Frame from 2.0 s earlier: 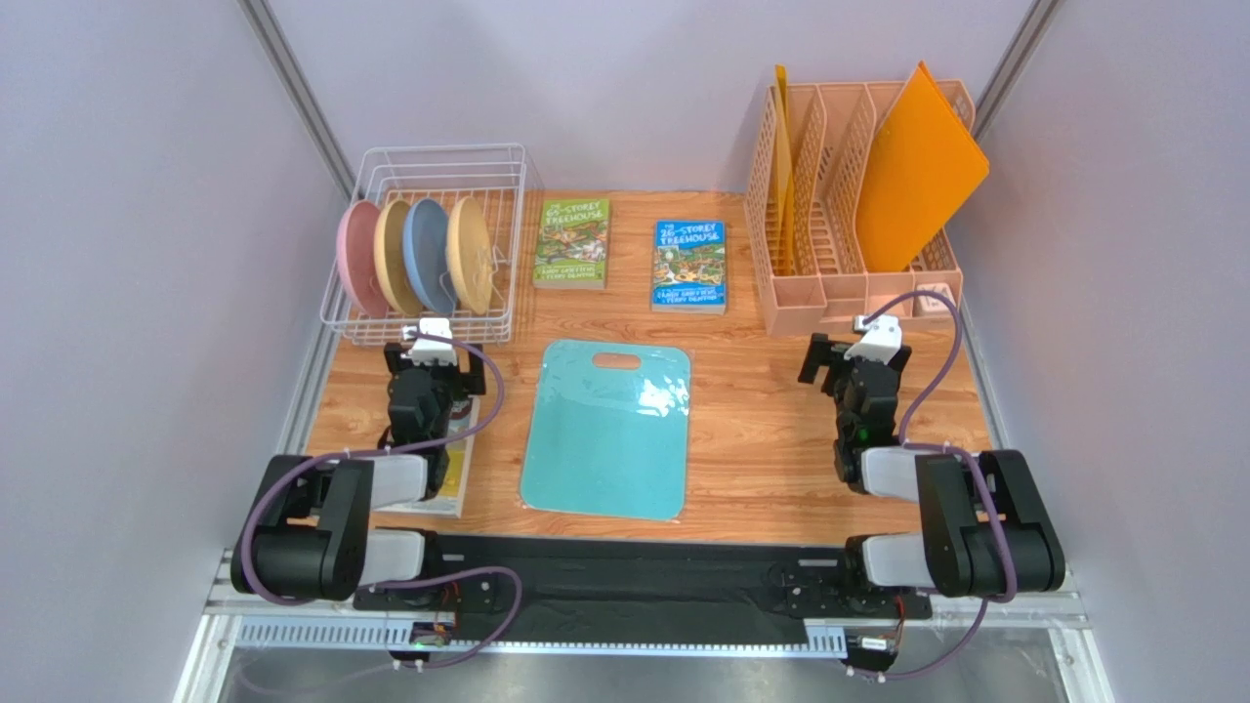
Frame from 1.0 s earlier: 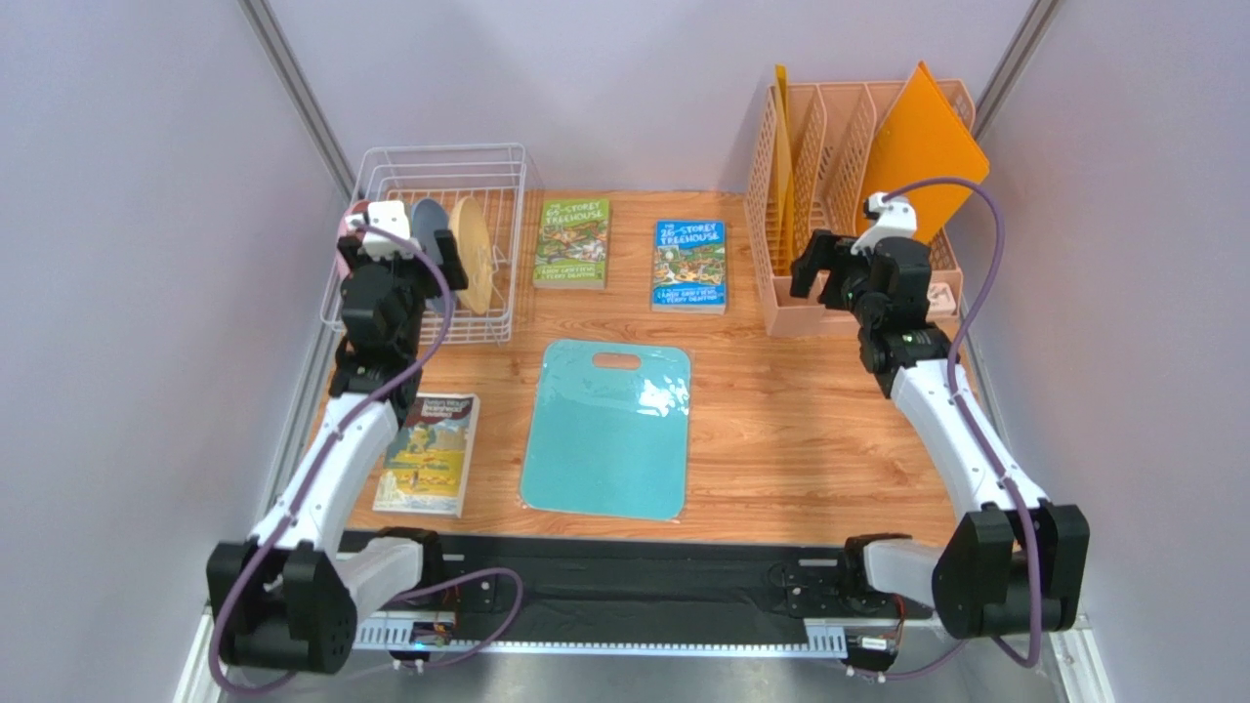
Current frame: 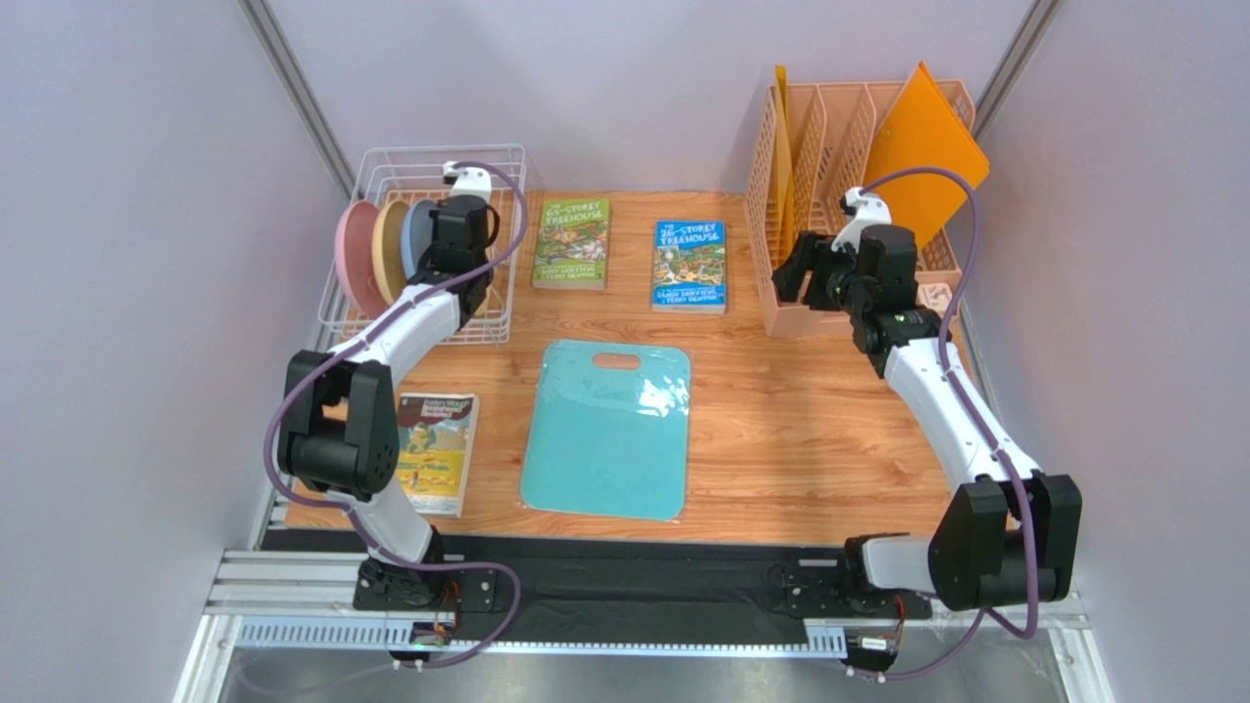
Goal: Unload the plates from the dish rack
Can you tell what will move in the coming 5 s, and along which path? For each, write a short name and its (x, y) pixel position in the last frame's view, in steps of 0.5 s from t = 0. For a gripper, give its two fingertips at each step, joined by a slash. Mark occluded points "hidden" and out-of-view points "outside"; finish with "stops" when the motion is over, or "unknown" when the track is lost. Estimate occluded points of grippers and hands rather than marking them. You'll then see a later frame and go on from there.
yellow plate: (469, 254) (461, 242) (467, 222) (560, 272) (597, 320) (610, 335) (669, 342) (760, 371) (769, 402) stops
robot's left gripper: (444, 238)/(448, 238) (442, 231)/(442, 231) (415, 191)/(415, 191) (527, 293)/(527, 293) (553, 308)/(553, 308) (568, 315)/(568, 315) (542, 313)/(589, 316) (481, 300)/(537, 303) (444, 295)/(503, 293) (443, 295)/(502, 293) (391, 284)/(448, 275)
robot's right gripper: (776, 275)/(815, 278) (774, 278)/(816, 281) (761, 284)/(803, 286) (681, 306)/(715, 300) (647, 333)/(681, 326) (658, 332)/(671, 330) (712, 345)/(713, 345) (823, 385)/(824, 385) (826, 419)/(832, 422) (830, 397)/(871, 417) (813, 349)/(857, 366)

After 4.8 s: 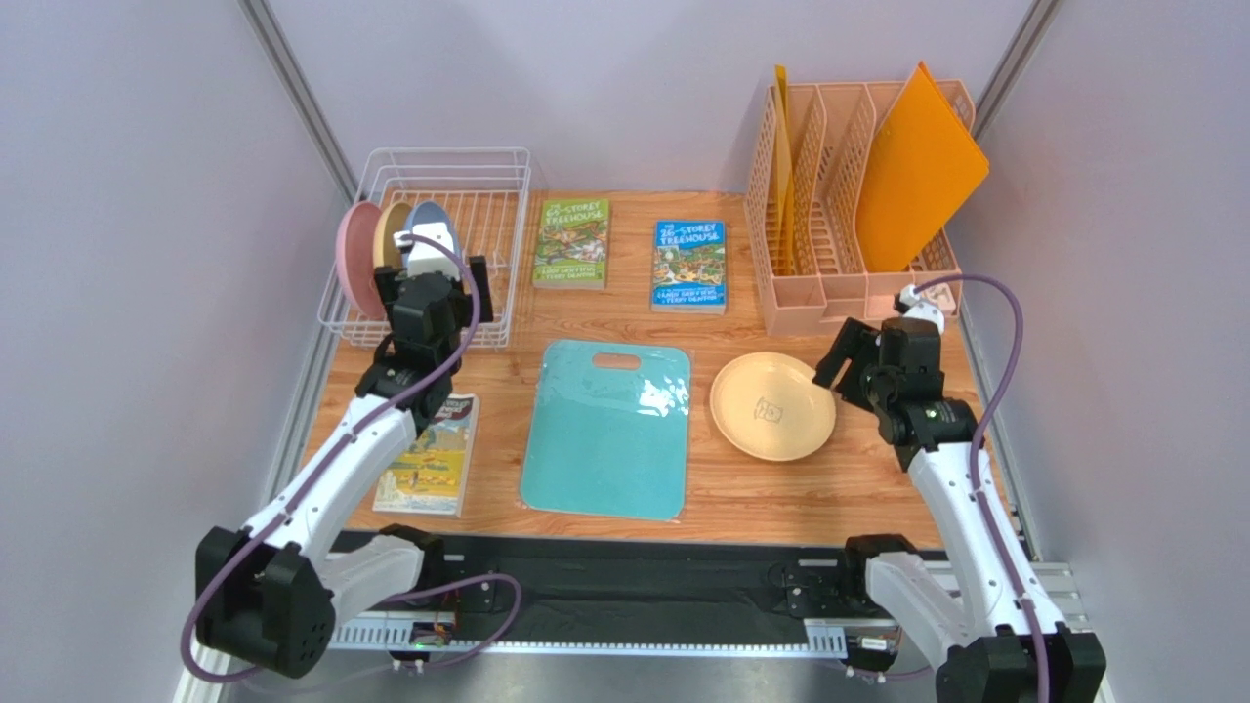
blue plate: (428, 256) (428, 256) (428, 256) (432, 252) (435, 236) (475, 226) (570, 294) (612, 320) (652, 316) (771, 355) (783, 399)
robot's left gripper: (412, 289)/(471, 282) (398, 264)/(446, 256) (406, 253)/(430, 250) (406, 252)/(406, 252) (415, 228)/(415, 228) (427, 223)/(427, 223) (530, 299)/(530, 299) (568, 311)/(568, 311) (549, 313)/(575, 315) (478, 296)/(530, 297) (465, 293)/(522, 294)
robot's right gripper: (820, 366)/(864, 386) (806, 344)/(848, 359) (799, 343)/(840, 357) (797, 344)/(839, 358) (796, 344)/(839, 359) (782, 341)/(822, 352) (692, 338)/(729, 336) (658, 336)/(690, 333) (685, 331)/(687, 331) (817, 387)/(818, 388) (824, 435)/(826, 436)

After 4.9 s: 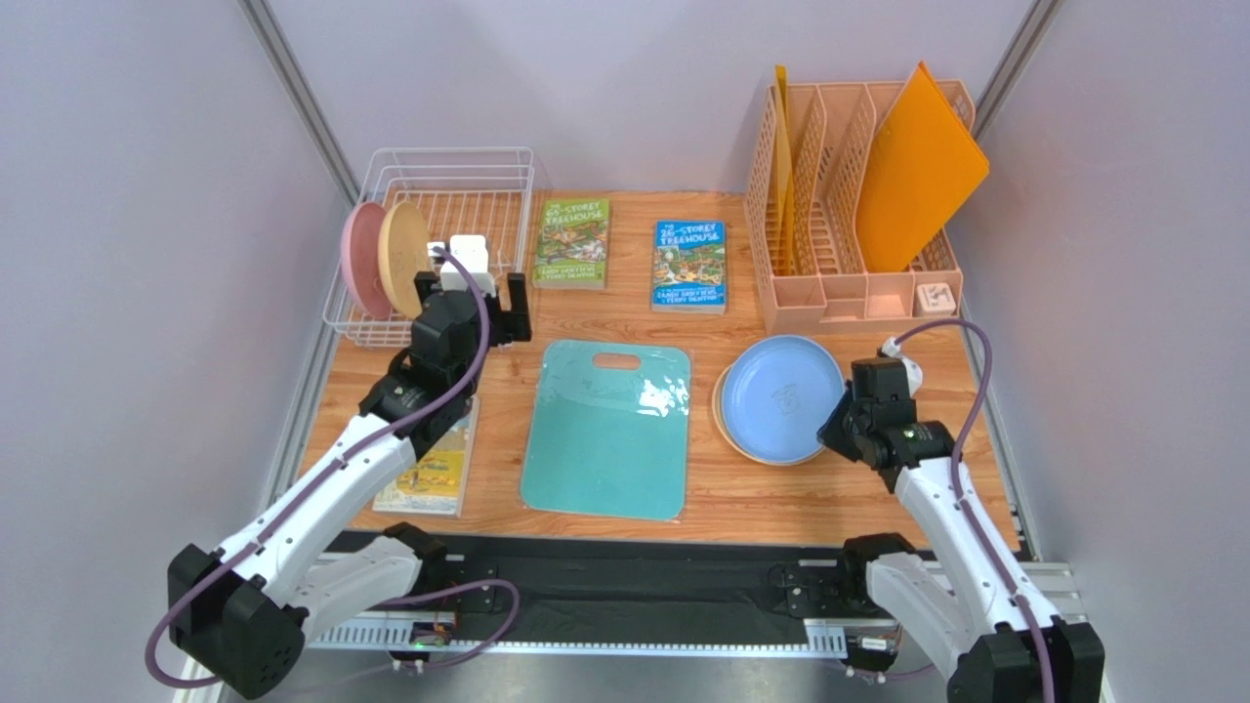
yellow plate: (404, 258) (404, 258) (404, 258) (404, 258) (404, 258) (406, 260) (409, 261) (400, 235) (480, 244) (562, 269) (615, 314)
robot's left gripper: (465, 293)/(522, 294) (462, 294)/(522, 295) (409, 296)/(467, 287) (373, 302)/(428, 286) (377, 287)/(419, 275) (381, 279)/(381, 279) (379, 279)/(379, 279) (367, 256)/(367, 256) (417, 240)/(417, 240) (508, 285)/(508, 285) (553, 320)/(553, 320)
robot's right gripper: (825, 434)/(826, 435) (801, 420)/(844, 445) (806, 357)/(859, 380) (785, 342)/(839, 359) (773, 339)/(822, 354) (764, 342)/(812, 356) (760, 344)/(808, 358) (760, 344)/(809, 358) (770, 336)/(821, 348) (765, 343)/(814, 350) (703, 351)/(750, 349)

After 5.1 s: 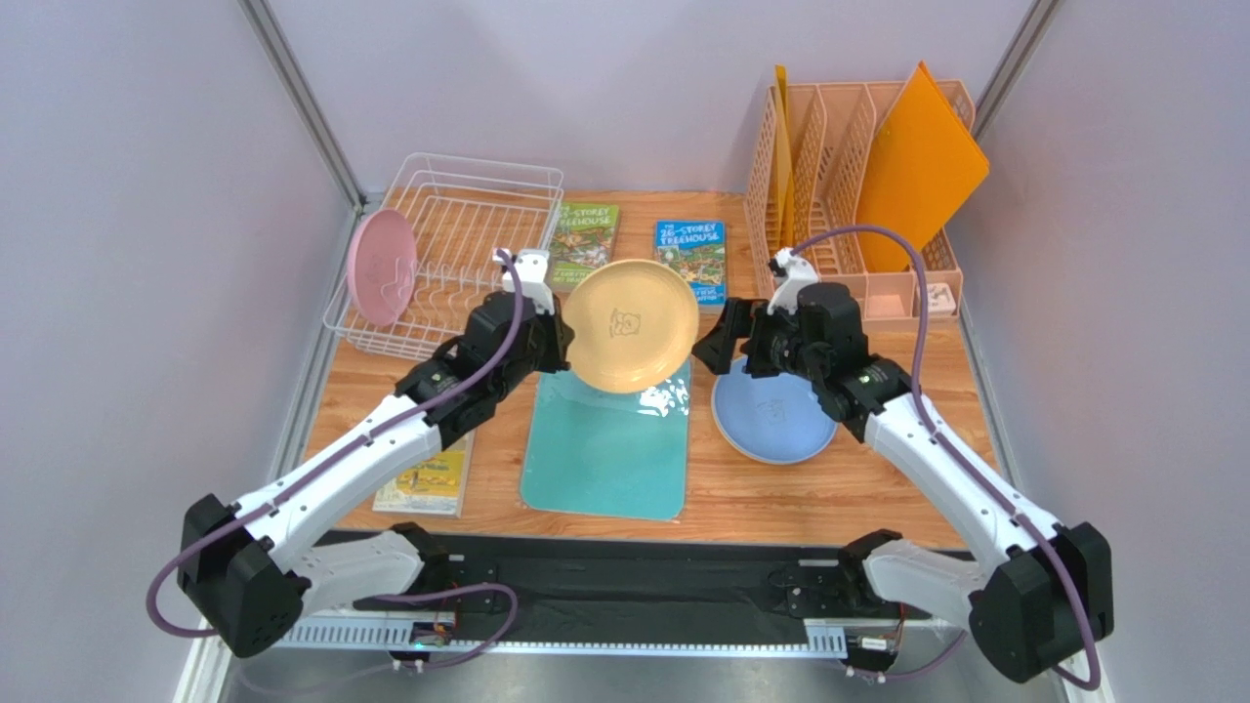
yellow plate: (629, 326) (654, 349) (706, 337) (772, 364) (779, 393) stops
pink plate: (381, 268) (381, 268) (381, 268) (381, 268) (381, 268) (381, 268) (381, 268) (381, 268) (381, 258) (403, 232) (459, 223)
robot's left gripper: (572, 332)/(572, 332) (600, 350)/(600, 350) (578, 334)/(618, 345) (506, 295)/(566, 305) (482, 286)/(545, 294) (439, 283)/(500, 282) (348, 288)/(403, 272) (338, 265)/(362, 257) (344, 262)/(344, 262) (348, 238)/(348, 238) (376, 230)/(376, 230)
robot's right gripper: (695, 348)/(741, 346) (697, 346)/(723, 345) (739, 348)/(740, 348) (820, 401)/(822, 402) (816, 426)/(827, 432) (804, 401)/(853, 423) (772, 332)/(824, 346) (750, 337)/(801, 345) (748, 337)/(799, 345) (748, 336)/(800, 345) (747, 325)/(799, 332)

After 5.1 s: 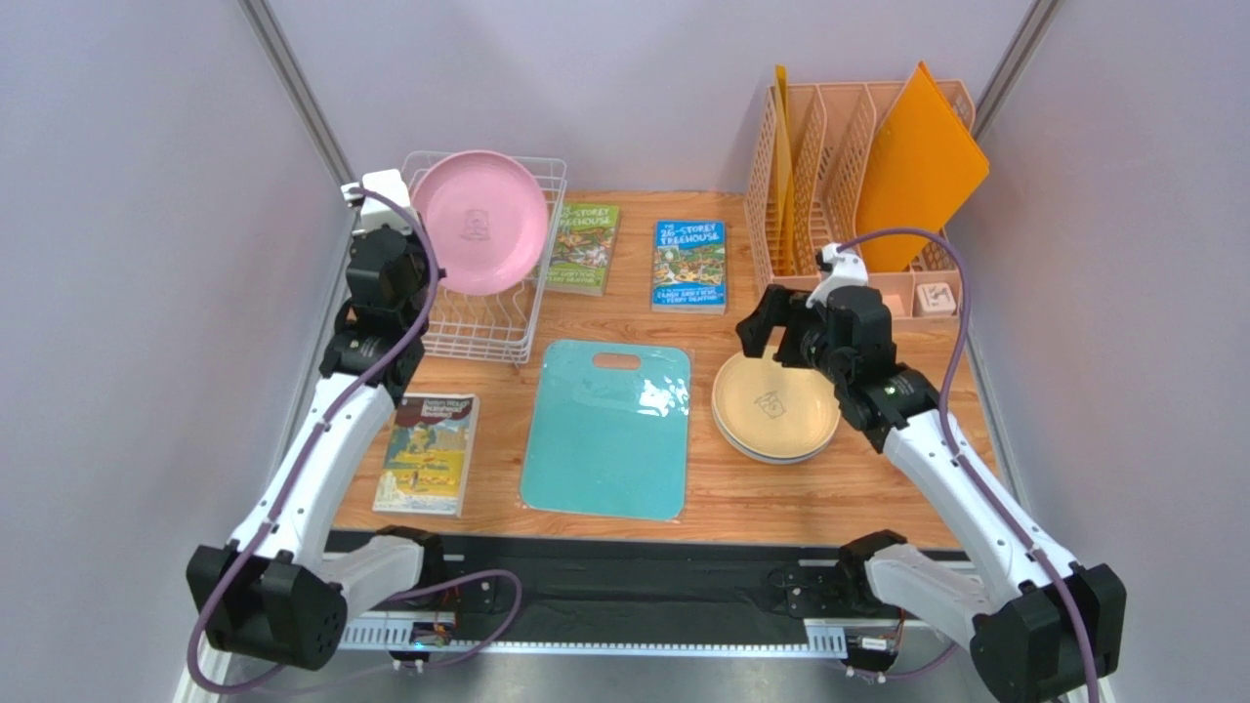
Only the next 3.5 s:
pink plate: (478, 223) (603, 296) (642, 329) (680, 344) (748, 366) (775, 380) (778, 394) (775, 400)
robot's left gripper: (412, 234)/(412, 234) (539, 291)/(539, 291) (581, 315)/(581, 315) (582, 313)/(601, 319) (516, 330)/(568, 340) (509, 329)/(562, 340) (504, 329)/(560, 339) (494, 325)/(553, 335)
robot's right gripper: (738, 327)/(788, 331) (703, 342)/(749, 338) (690, 350)/(732, 346) (714, 346)/(715, 346) (801, 392)/(803, 392) (816, 416)/(821, 418) (803, 411)/(843, 430) (794, 378)/(849, 395)

